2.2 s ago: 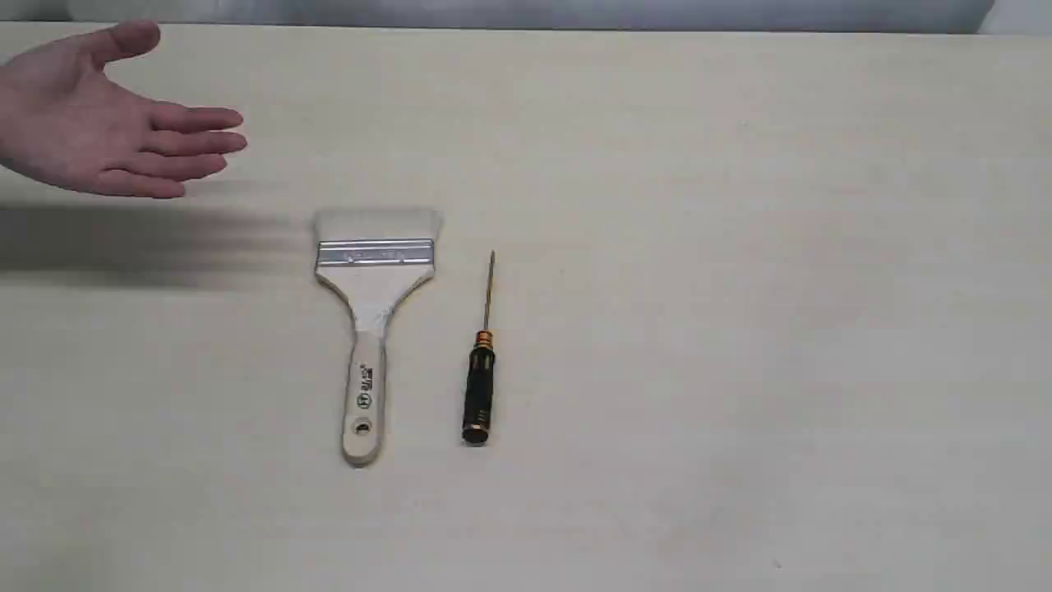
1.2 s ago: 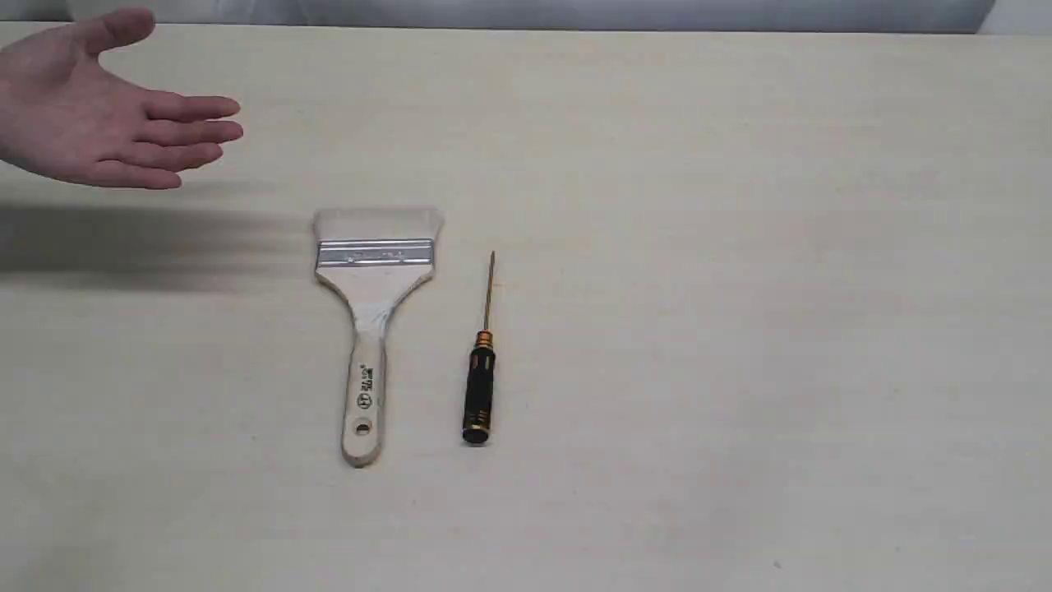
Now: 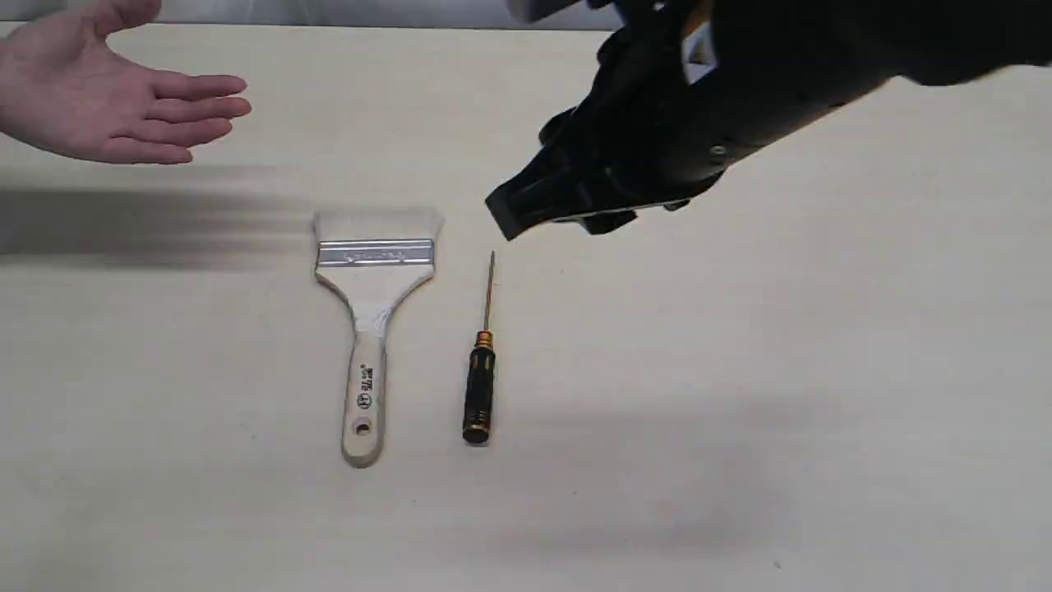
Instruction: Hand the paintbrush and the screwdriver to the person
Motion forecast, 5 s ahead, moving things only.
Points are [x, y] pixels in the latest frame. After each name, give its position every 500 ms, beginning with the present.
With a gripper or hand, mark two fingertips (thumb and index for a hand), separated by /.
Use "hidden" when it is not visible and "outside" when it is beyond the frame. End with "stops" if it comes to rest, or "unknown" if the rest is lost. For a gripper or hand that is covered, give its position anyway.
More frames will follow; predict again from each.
black and gold screwdriver: [483, 354] [483, 354] [483, 354] [483, 353] [481, 347] [454, 279] [344, 96] [187, 110] hidden hidden hidden
black robot gripper: [595, 232]/[674, 209] [520, 315]/[588, 291] [470, 381]/[529, 362] [463, 395]/[515, 373] [466, 389]/[509, 370] [446, 314]/[484, 298] [331, 131]/[376, 113] [192, 154]/[236, 131] [239, 143]/[297, 114] [284, 170]/[349, 138] [322, 249]/[383, 219]
human hand: [158, 5]/[245, 84] [157, 6]/[243, 85] [153, 7]/[240, 89] [155, 9]/[240, 90] [155, 10]/[240, 91] [159, 18]/[243, 100] [159, 48]/[256, 133] [112, 63]/[283, 156] outside outside outside

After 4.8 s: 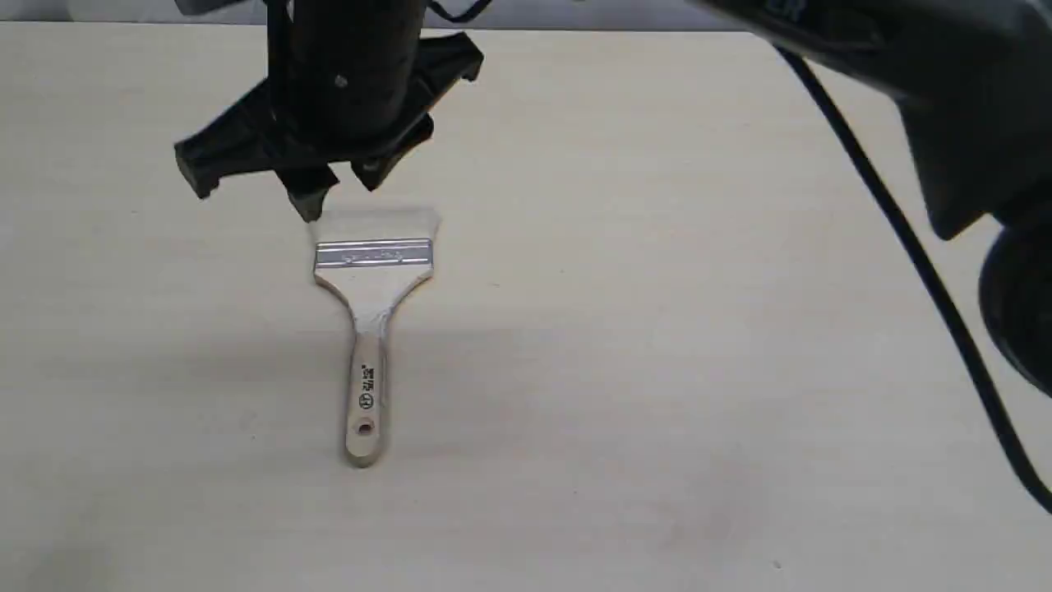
wide paintbrush with wooden handle: [373, 319] [373, 319] [373, 319] [373, 319] [373, 319] [372, 308] [371, 298] [241, 156] [158, 61] [179, 135] hidden
black robot gripper: [309, 220]/[371, 189] [340, 293]/[399, 263] [330, 352]/[401, 319] [325, 357]/[396, 332] [347, 349]/[401, 332] [355, 344]/[403, 326] [363, 339]/[406, 321] [249, 217]/[304, 192] [160, 121]/[225, 97] [196, 189]/[248, 164] outside
human hand: outside [33, 26]/[81, 100] [242, 0]/[335, 7] [217, 0]/[312, 30] [224, 0]/[317, 21] [224, 0]/[318, 31] [224, 0]/[319, 41] [201, 76]/[292, 148] [228, 87]/[307, 176] [219, 90]/[302, 179] outside

